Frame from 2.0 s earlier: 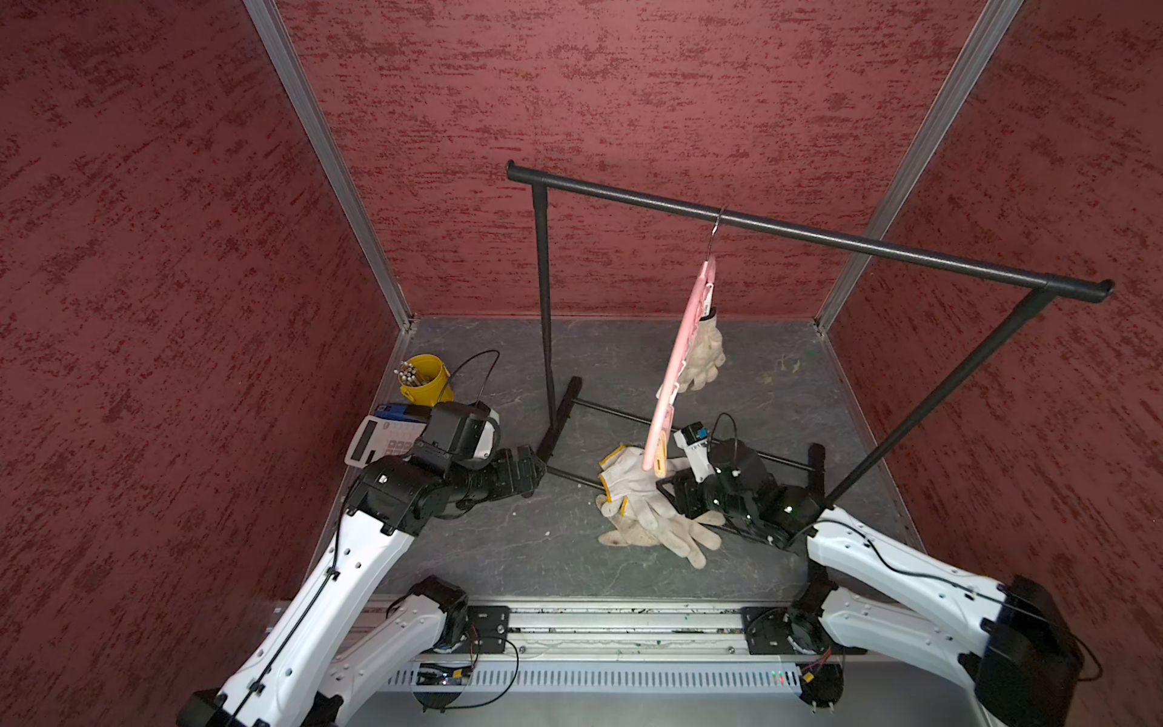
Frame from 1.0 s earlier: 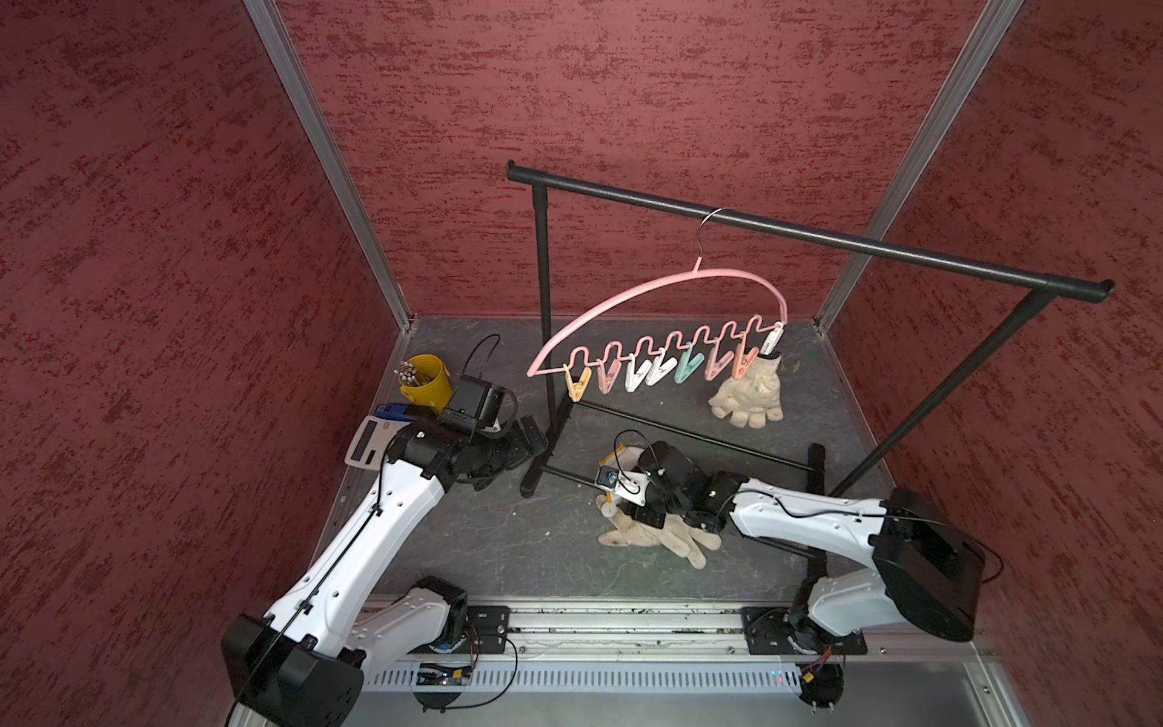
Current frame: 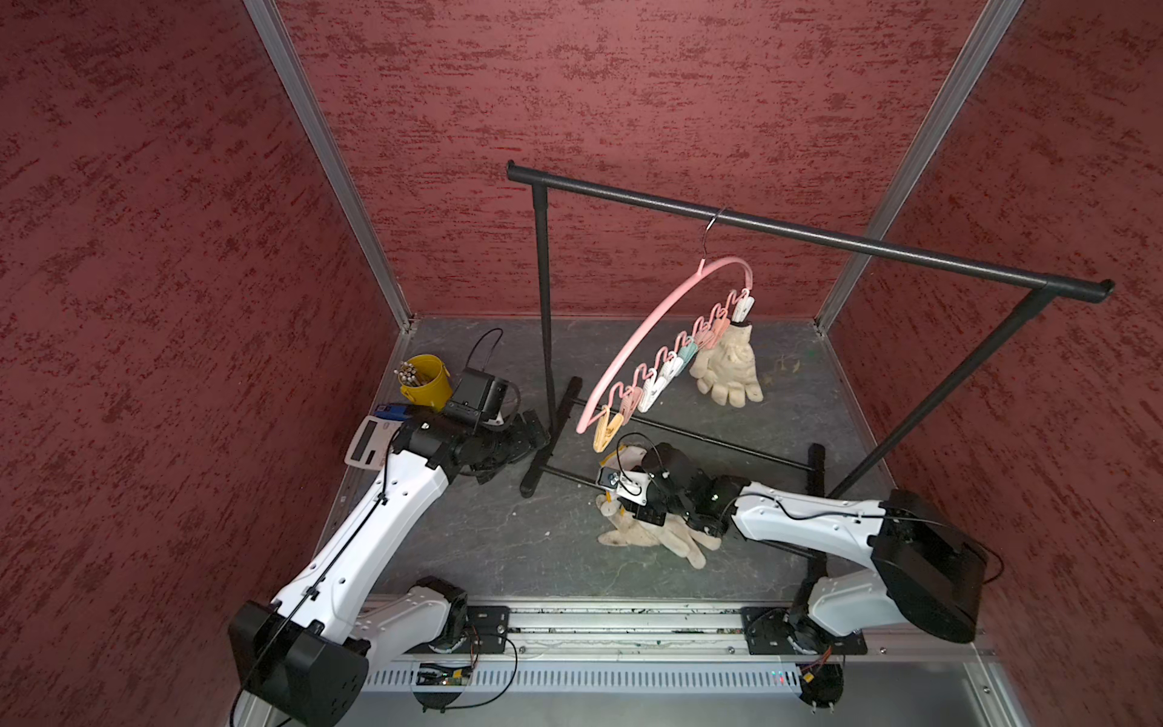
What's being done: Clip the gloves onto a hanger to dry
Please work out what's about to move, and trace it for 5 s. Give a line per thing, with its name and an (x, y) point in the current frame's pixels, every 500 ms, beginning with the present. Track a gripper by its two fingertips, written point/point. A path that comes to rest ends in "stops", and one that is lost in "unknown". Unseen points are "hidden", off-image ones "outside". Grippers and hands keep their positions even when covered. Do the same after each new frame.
pink clip hanger: (667, 347) (673, 355) (691, 360) (707, 360) (719, 357) stops
beige glove with dark cuff: (727, 365) (712, 342) (682, 343) (660, 336) (641, 337) (633, 345) (626, 348) (625, 347) (630, 344) stops
white glove with yellow cuff: (649, 502) (649, 502) (646, 504) (647, 510) (653, 509) (655, 502) (657, 499) (660, 502) (661, 505) (663, 499) (637, 427)
robot's left gripper: (507, 461)/(547, 437) (510, 456)/(546, 434) (514, 434)/(548, 419) (548, 387)/(581, 410) (592, 431)/(612, 459) (608, 437)/(626, 463) (622, 425)/(638, 451) (617, 431)/(624, 459) (638, 441)/(640, 475) (640, 459)/(640, 460) (631, 409)/(631, 409)
robot's right gripper: (618, 498)/(623, 479) (620, 501)/(624, 485) (623, 478)/(624, 476) (638, 481)/(639, 479) (646, 479)/(647, 478) (656, 465)/(657, 465) (661, 468)/(661, 468) (667, 473)/(667, 473) (664, 475)/(664, 475) (669, 470)/(669, 469) (683, 470)/(685, 466)

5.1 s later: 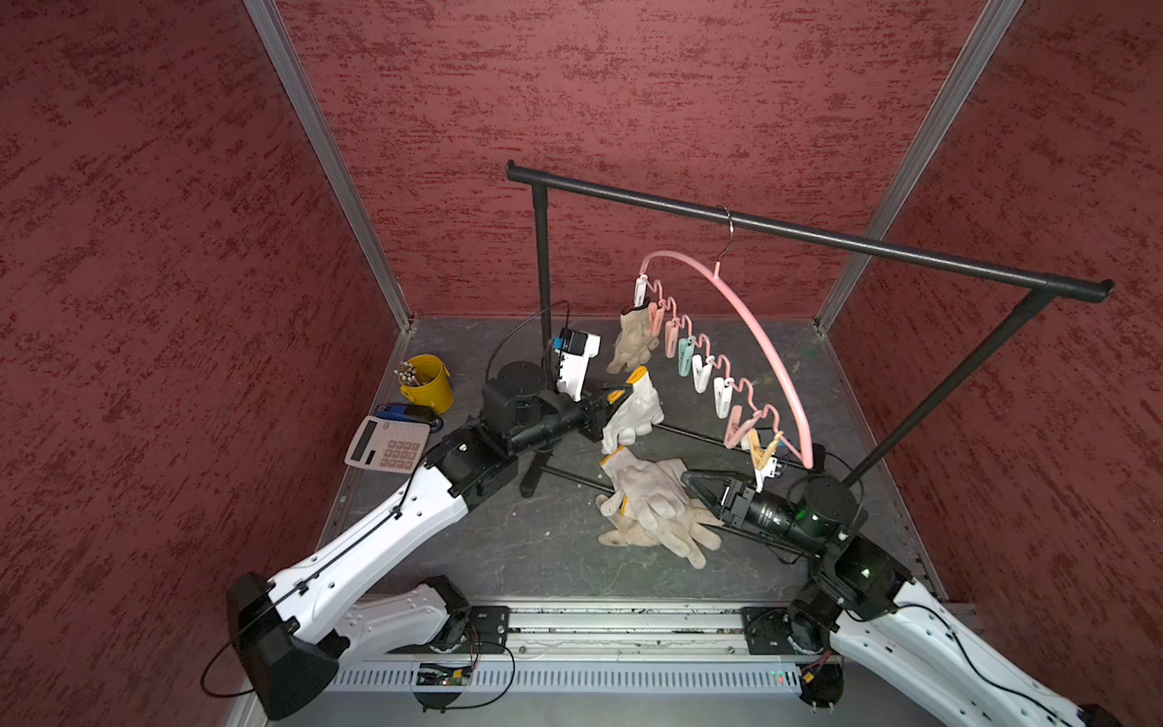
pink clip hanger: (725, 354) (727, 354) (727, 349) (696, 358) (699, 361) (688, 360) (684, 357) stops
beige glove with dark cuff: (634, 338) (636, 338) (647, 333) (669, 329) (684, 334) (696, 337) (708, 340) stops
white glove with yellow cuff: (631, 409) (612, 354) (642, 329) (656, 324) (667, 328) (672, 329) (674, 329) (679, 333) (685, 338) (694, 385) (691, 373)
robot's left gripper: (630, 389)/(631, 390) (617, 322)/(618, 322) (642, 284)/(643, 283) (655, 280)/(656, 279) (666, 285)/(666, 285) (672, 286)/(673, 286) (676, 286)/(677, 286) (677, 285)/(677, 285) (688, 305)/(689, 305) (695, 358)/(696, 358) (695, 334)/(695, 335)
robot's right gripper: (682, 476)/(686, 474) (689, 479)/(695, 482) (727, 396)/(735, 401) (725, 338)/(734, 338) (714, 331)/(724, 326) (708, 317)/(718, 312) (695, 312)/(703, 307) stops

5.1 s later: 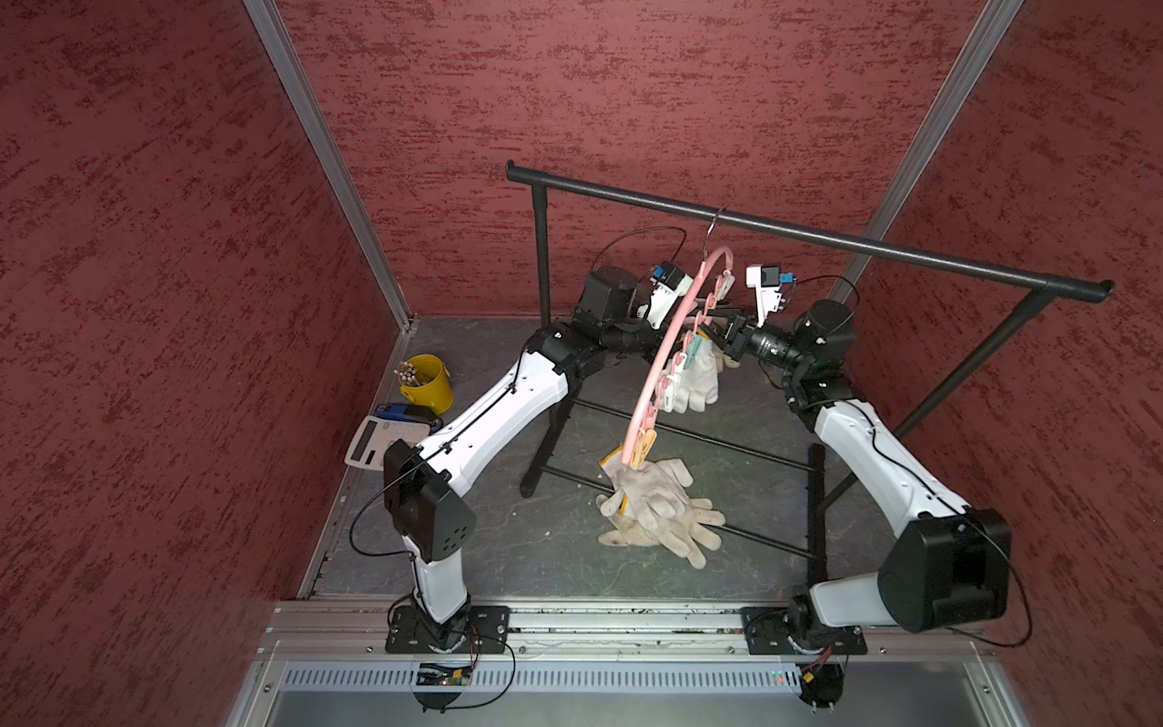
pink clip hanger: (676, 353) (670, 352) (663, 349) (643, 334) (642, 336) (639, 334) (638, 334) (636, 334) (633, 334) (631, 343) (657, 354)
beige glove with dark cuff: (716, 336) (716, 337) (718, 339) (730, 347) (729, 350) (728, 351) (729, 353) (728, 353) (716, 346) (684, 343) (642, 333)
white glove with yellow cuff: (691, 371) (687, 375) (683, 378) (683, 376) (681, 378) (679, 379) (679, 377) (679, 377) (678, 378) (666, 361) (637, 368)
robot's left gripper: (695, 335)/(695, 335) (698, 342)/(698, 342) (695, 351)/(695, 352) (696, 347)/(696, 347) (687, 351)/(688, 352) (689, 350)/(690, 351) (688, 349)/(689, 349) (690, 346)/(691, 347) (685, 345)/(690, 348) (639, 334)/(665, 346) (593, 318)/(633, 334)
robot's right gripper: (693, 311)/(696, 308) (693, 312)/(696, 309) (693, 313)/(695, 310) (693, 315)/(696, 312) (693, 318)/(695, 315) (694, 317)/(696, 314) (694, 322)/(696, 319) (694, 325)/(696, 321) (695, 327)/(703, 318) (705, 330)/(719, 320) (716, 337)/(732, 331)

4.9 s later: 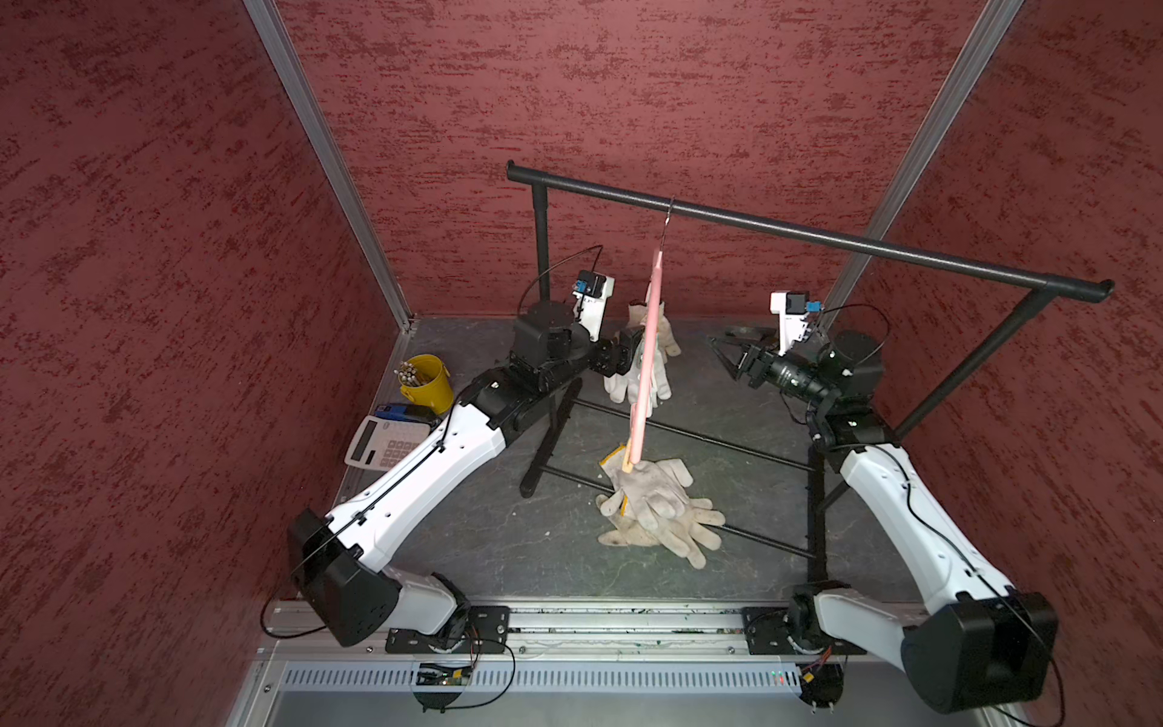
pink clip hanger: (645, 356) (677, 349) (684, 343) (688, 344) (679, 349) (659, 352) (637, 349) (625, 341) (617, 331) stops
beige glove with dark cuff: (654, 333) (615, 338) (591, 351) (602, 348) (625, 339) (643, 342) (664, 344) (690, 346) (708, 356) (712, 370) (717, 369)
white glove with yellow cuff: (638, 373) (632, 362) (621, 367) (624, 364) (631, 362) (631, 362) (644, 368) (664, 372) (673, 378) stops
white glove with yellow cuff: (654, 494) (654, 494) (654, 494) (654, 494) (654, 494) (654, 494) (654, 494) (654, 493) (647, 489) (626, 496) (627, 492)
robot's left gripper: (604, 314)/(642, 329) (560, 326)/(598, 343) (537, 408)/(573, 425) (556, 479)/(587, 470) (593, 486)/(619, 470) (603, 479)/(624, 464) (605, 475)/(620, 466) (614, 469)/(614, 469) (619, 453)/(619, 453) (616, 457)/(616, 457) (625, 474)/(625, 474)
robot's right gripper: (711, 336)/(727, 328) (727, 342)/(740, 343) (702, 414)/(712, 423) (687, 461)/(700, 472) (687, 461)/(701, 471) (686, 461)/(700, 471) (685, 461)/(699, 470) (684, 455)/(698, 465) (684, 454)/(699, 463) (677, 431)/(688, 435) (684, 443)/(688, 437)

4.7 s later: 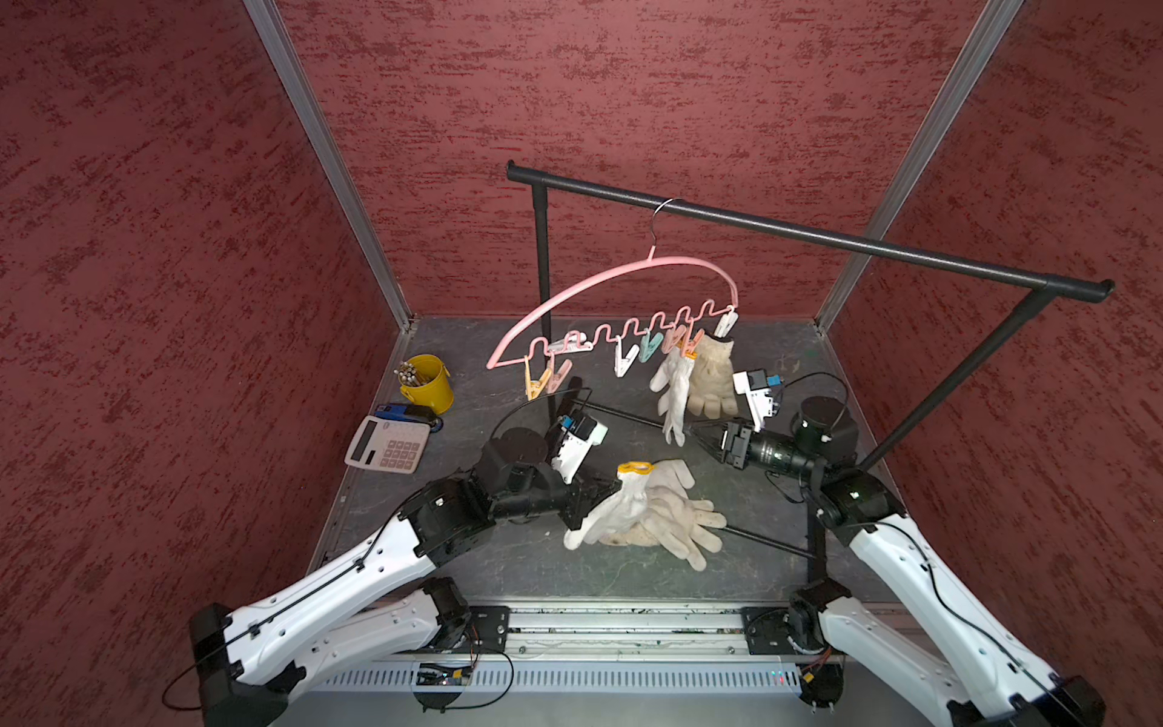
beige glove with dark cuff: (712, 376) (721, 363) (705, 367) (705, 347) (701, 354) (710, 358) (716, 365) (715, 370) (719, 368) (713, 366) (710, 361)
white glove with yellow cuff: (612, 505) (640, 480) (651, 476) (651, 473) (662, 463) (656, 462) (654, 460) (602, 474) (561, 464) (568, 436) (586, 411)
robot's left gripper: (620, 485)/(620, 485) (644, 460)/(644, 460) (658, 454)/(658, 454) (658, 448)/(658, 449) (638, 428)/(656, 442) (641, 420)/(656, 432) (654, 429)/(655, 430) (602, 462)/(602, 462) (544, 437)/(545, 437) (567, 397)/(568, 397) (590, 376)/(590, 376)
robot's right gripper: (683, 429)/(690, 427) (685, 448)/(687, 440) (682, 447)/(682, 436) (675, 446)/(675, 441) (674, 445)/(674, 444) (673, 446)/(673, 445) (674, 441)/(674, 440) (692, 390)/(696, 386) (680, 368)/(684, 367) (676, 359)/(683, 359) (671, 351)/(679, 350)

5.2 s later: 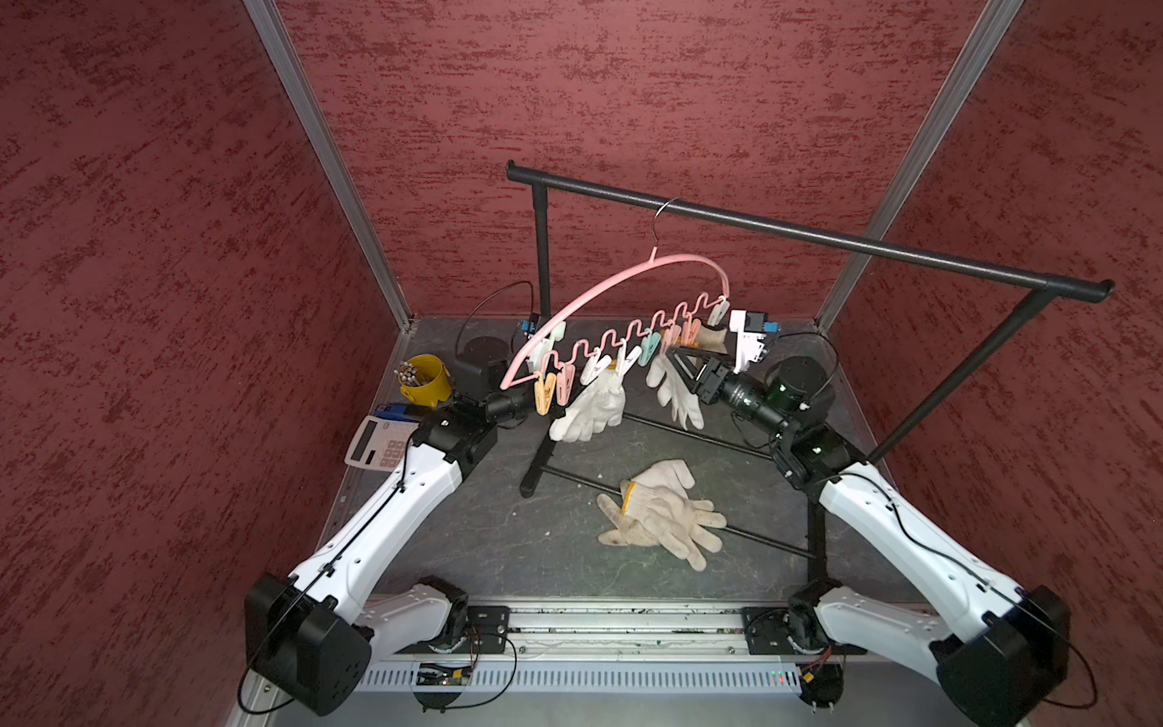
pink clip hanger: (616, 329) (619, 333) (624, 338) (635, 344) (645, 351) (658, 356) (680, 351) (667, 354) (644, 348) stops
beige glove with dark cuff: (709, 360) (703, 355) (694, 350) (676, 346) (658, 343) (640, 340) (638, 338) (649, 340) (682, 348) (696, 350) (674, 340)
white glove with yellow cuff: (676, 383) (678, 380) (678, 377) (667, 373) (657, 369) (642, 363) (649, 363) (649, 365) (669, 372) (678, 373) (663, 362)
white glove with yellow cuff: (592, 402) (613, 395) (626, 388) (615, 382) (603, 376) (596, 362) (622, 349) (629, 349) stops
robot's left gripper: (595, 373)/(596, 374) (615, 365)/(615, 365) (644, 358)/(644, 358) (641, 363)/(642, 363) (636, 367)/(636, 367) (599, 335)/(600, 335) (629, 315)/(629, 315) (638, 313)/(639, 314) stops
robot's right gripper: (669, 350)/(678, 350) (664, 340)/(674, 340) (659, 333)/(669, 333) (661, 328)/(671, 327) (658, 331)/(668, 329) (657, 333)/(666, 331) (658, 333)/(667, 330) (678, 332)/(687, 328) (673, 339)/(681, 334) (667, 341)/(675, 338) (659, 331)/(667, 328)

